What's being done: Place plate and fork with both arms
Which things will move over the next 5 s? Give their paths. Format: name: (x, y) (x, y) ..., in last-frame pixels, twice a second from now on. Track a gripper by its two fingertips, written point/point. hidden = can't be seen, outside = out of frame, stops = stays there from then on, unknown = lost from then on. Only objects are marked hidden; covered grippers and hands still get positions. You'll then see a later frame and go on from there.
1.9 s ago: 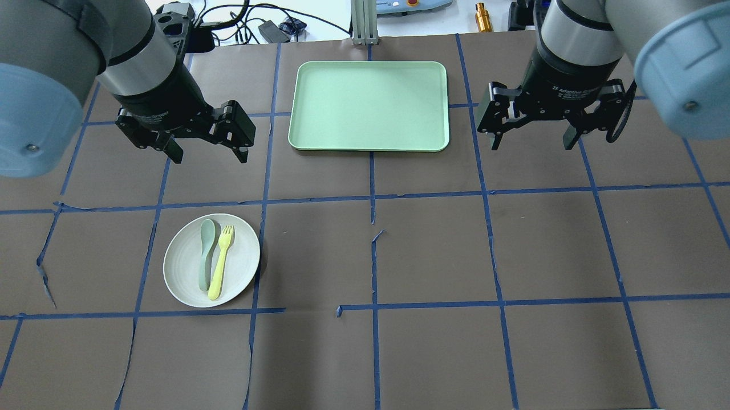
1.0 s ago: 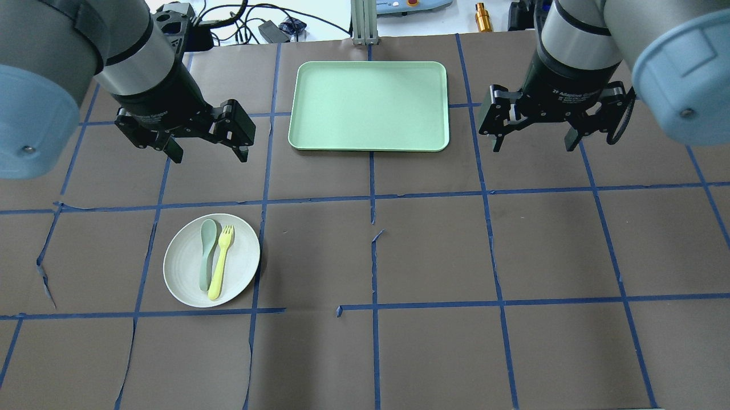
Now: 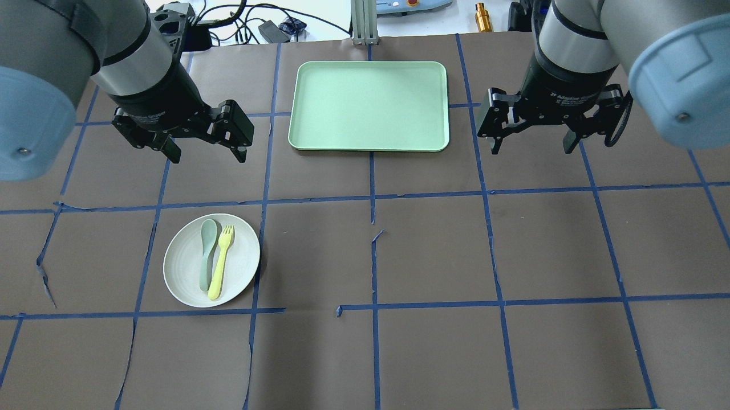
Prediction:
white round plate: (212, 260) (212, 260) (212, 260) (212, 260) (212, 260) (212, 260) (211, 251) (218, 228) (244, 182) (292, 134) (343, 107)
yellow plastic fork: (221, 262) (221, 262) (221, 262) (221, 262) (221, 262) (221, 262) (220, 254) (227, 230) (253, 185) (299, 137) (348, 112)
pale green spoon: (206, 253) (206, 253) (206, 253) (206, 253) (206, 253) (206, 253) (206, 245) (214, 221) (236, 178) (283, 129) (333, 104)
robot's left gripper: (182, 158)/(242, 156) (181, 157)/(241, 156) (167, 169)/(225, 166) (129, 212)/(175, 210) (145, 232)/(185, 230) (152, 260)/(181, 256) (166, 260)/(169, 260) (170, 235)/(172, 234) (198, 195)/(200, 195) (249, 139)/(251, 138) (298, 112)/(299, 111)

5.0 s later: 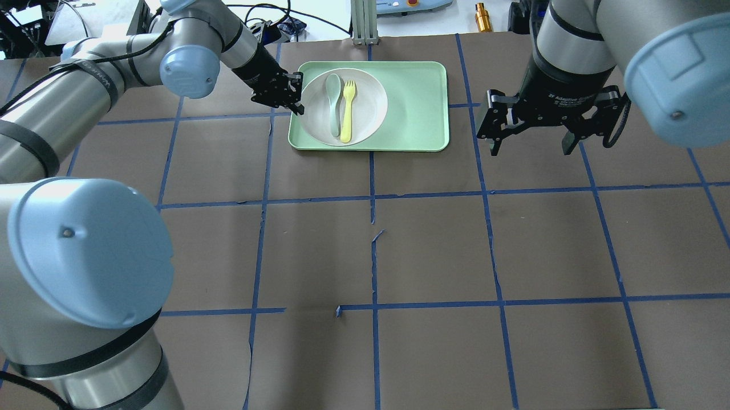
white round plate: (343, 107) (363, 101) (370, 107) stops
yellow plastic fork: (348, 112) (368, 106) (374, 112) stops
pale green spoon: (333, 104) (352, 98) (361, 104) stops
robot's left gripper: (298, 112)/(299, 111) (323, 106)/(324, 106) (329, 110)/(331, 110) (306, 107)/(334, 99) (241, 131)/(280, 122) (194, 145)/(246, 134) (177, 148)/(236, 138) (178, 149)/(237, 140) (181, 156)/(239, 147) (183, 163)/(241, 154) (187, 167)/(243, 158)
robot's right gripper: (497, 149)/(563, 149) (497, 150)/(563, 149) (496, 150)/(562, 150) (494, 150)/(560, 150) (494, 150)/(559, 150) (495, 150)/(560, 150) (489, 141)/(552, 141) (428, 115)/(478, 111) (386, 102)/(426, 98) (378, 95)/(412, 94) (371, 102)/(401, 103)

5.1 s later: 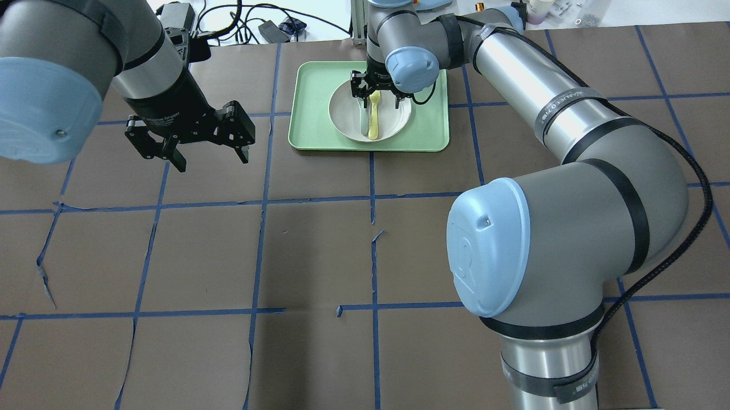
yellow plastic fork: (374, 113) (374, 113) (374, 113) (376, 113) (378, 113) (379, 113) (379, 113) (381, 109) (390, 99) (415, 98) (429, 107)
robot's right gripper: (369, 104)/(398, 105) (369, 114)/(395, 115) (371, 119)/(395, 119) (375, 120)/(391, 121) (377, 121)/(389, 121) (377, 124)/(390, 124) (376, 122)/(389, 123) (381, 121)/(385, 121) (387, 108)/(391, 108) (420, 107)/(424, 107) (432, 115)/(435, 115)

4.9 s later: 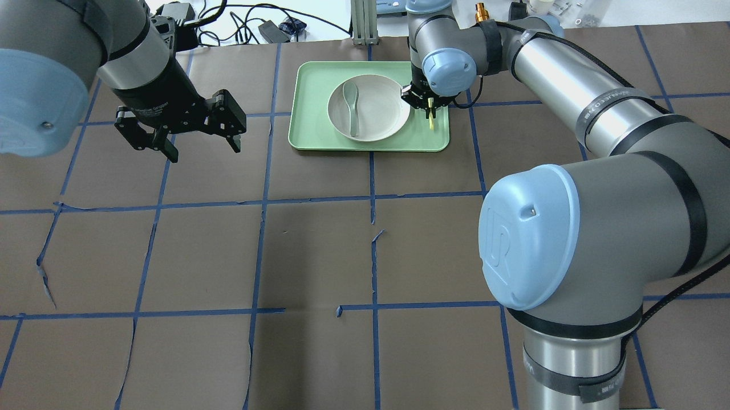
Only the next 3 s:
robot's right gripper: (432, 114)/(435, 114) (425, 118)/(436, 118) (418, 106)/(452, 105) (434, 98)/(478, 96) (478, 118)/(534, 118) (491, 126)/(553, 127) (490, 128)/(552, 129)

